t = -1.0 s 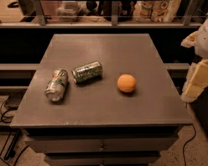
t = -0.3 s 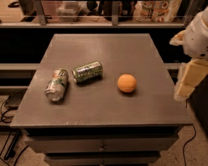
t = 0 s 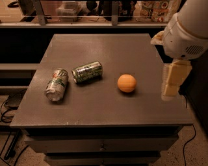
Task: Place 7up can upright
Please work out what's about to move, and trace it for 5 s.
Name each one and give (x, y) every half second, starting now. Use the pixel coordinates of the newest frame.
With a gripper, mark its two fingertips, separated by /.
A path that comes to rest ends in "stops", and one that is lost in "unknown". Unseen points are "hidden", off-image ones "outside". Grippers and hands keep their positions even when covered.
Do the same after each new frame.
robot gripper: (166, 99)/(152, 42) (143, 99)/(121, 43) (118, 99)/(91, 42) (108, 97)/(82, 40) (100, 94)/(76, 41) (91, 90)/(73, 44) (89, 88)/(74, 49) (93, 87)/(78, 53) (96, 88)/(80, 56) (96, 87)/(82, 60) (93, 83)/(84, 65)

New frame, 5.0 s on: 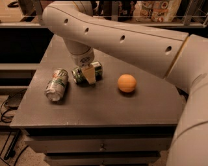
green soda can: (87, 72) (85, 68) (83, 65) (83, 62) (85, 60) (88, 58) (93, 57) (96, 57) (97, 58) (98, 58) (99, 57)
silver diet 7up can: (57, 85) (57, 85) (55, 85) (52, 85) stops
robot gripper: (93, 83)/(84, 65) (89, 78)/(83, 64) (87, 75)/(82, 61) (85, 72)/(80, 58) (86, 70)/(82, 55) (87, 67)/(87, 53) (90, 65)/(93, 51) (91, 64)/(96, 51) (92, 65)/(98, 51) (93, 65)/(99, 51) (93, 67)/(98, 50)

